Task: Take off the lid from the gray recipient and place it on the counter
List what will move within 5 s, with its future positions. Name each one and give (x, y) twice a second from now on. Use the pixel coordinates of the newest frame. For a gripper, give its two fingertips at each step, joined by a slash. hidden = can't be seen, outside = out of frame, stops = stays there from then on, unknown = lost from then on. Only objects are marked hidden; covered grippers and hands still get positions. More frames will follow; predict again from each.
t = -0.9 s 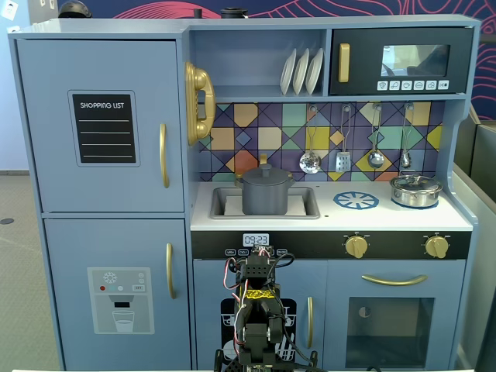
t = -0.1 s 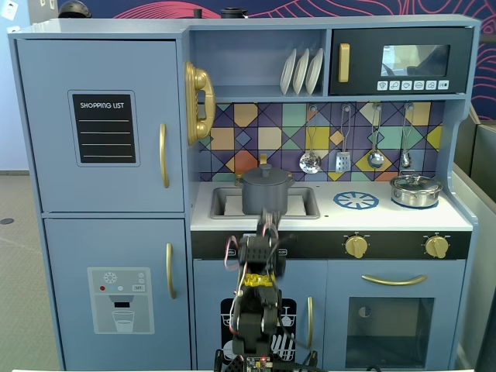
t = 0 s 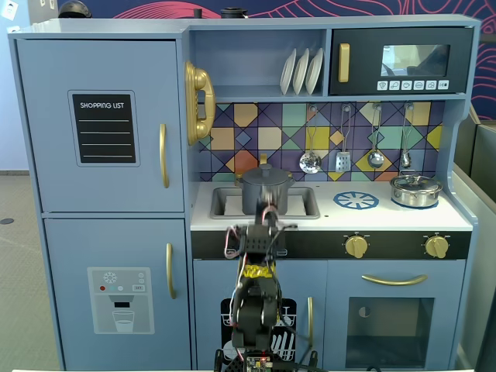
gray pot lid: (266, 175) (266, 175) (266, 175) (266, 175) (266, 174) (266, 169) (297, 161) (337, 188) (349, 208) stops
black robot gripper: (261, 189)/(273, 190) (258, 174)/(274, 174) (259, 169)/(276, 169) (259, 170)/(275, 170) (260, 168)/(270, 168) (260, 162)/(270, 162) (292, 156)/(301, 157) (333, 182)/(342, 184) (344, 201)/(354, 202) (344, 203)/(356, 204) (340, 201)/(357, 201)

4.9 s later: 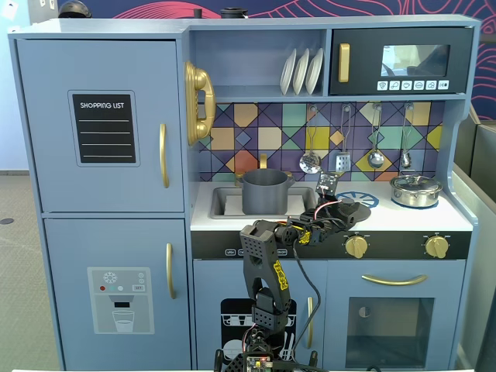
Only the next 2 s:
black robot gripper: (342, 204)/(359, 205) (334, 192)/(351, 188) (311, 188)/(328, 182) (264, 236)/(274, 235) (253, 265)/(259, 265)

